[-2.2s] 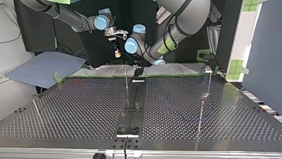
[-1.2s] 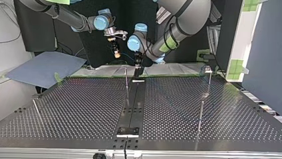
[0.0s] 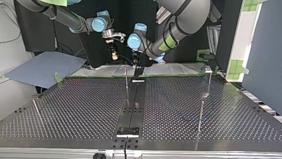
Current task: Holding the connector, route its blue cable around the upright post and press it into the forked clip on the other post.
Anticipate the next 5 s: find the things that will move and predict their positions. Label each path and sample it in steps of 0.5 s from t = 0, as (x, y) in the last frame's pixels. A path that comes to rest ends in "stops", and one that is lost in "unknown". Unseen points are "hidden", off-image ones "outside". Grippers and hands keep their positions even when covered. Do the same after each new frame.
robot's left gripper: (134, 67) (134, 68) (136, 70) (135, 70) (134, 69) (132, 68) (134, 70) (134, 72) (136, 73) (137, 69) (137, 70)
robot's right gripper: (115, 56) (114, 58) (113, 62) (108, 64) (104, 66) (100, 67) stops

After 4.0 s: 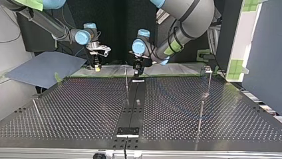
robot's left gripper: (136, 73) (137, 69) (137, 70) (137, 74) (136, 80) (136, 84) (137, 85) (137, 85) (137, 85) (139, 80) (141, 72)
robot's right gripper: (98, 68) (99, 68) (98, 68) (98, 69) (96, 72) (95, 77) (95, 78) (95, 78) (95, 78) (97, 76) (98, 74)

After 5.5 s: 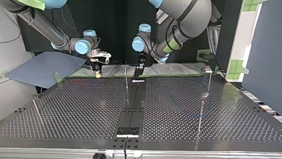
robot's left gripper: (142, 66) (137, 63) (135, 58) (134, 56) (135, 56) stops
robot's right gripper: (99, 74) (100, 74) (100, 74) (100, 73) (102, 73) (102, 73) (105, 71) (107, 68) (108, 68) (109, 62) (109, 61)

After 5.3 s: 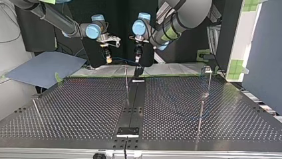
robot's left gripper: (137, 60) (138, 60) (137, 59) (137, 59) (137, 59) (137, 59) (136, 60) (133, 63) stops

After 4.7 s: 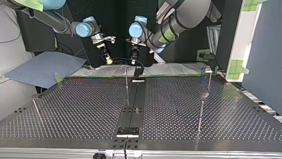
blue cable with connector: (171, 91) (171, 91) (170, 92) (170, 92) (170, 93) (170, 93) (169, 94) (168, 94) (167, 94) stops
robot's left gripper: (133, 63) (134, 63) (133, 64) (133, 67) (134, 69) (136, 71) (136, 73) (136, 75) (135, 76) (135, 79) (136, 79)
robot's right gripper: (110, 61) (107, 62) (105, 65) (103, 67) (101, 68) (103, 67) (102, 68) (100, 71) (100, 73) (99, 73) (97, 74)

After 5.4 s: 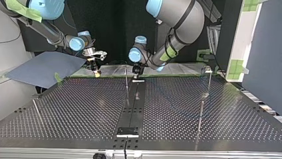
robot's left gripper: (136, 76) (133, 73) (131, 71) (131, 64) (129, 63) (129, 63) (128, 62) (128, 62) (124, 58) (115, 48) (121, 51)

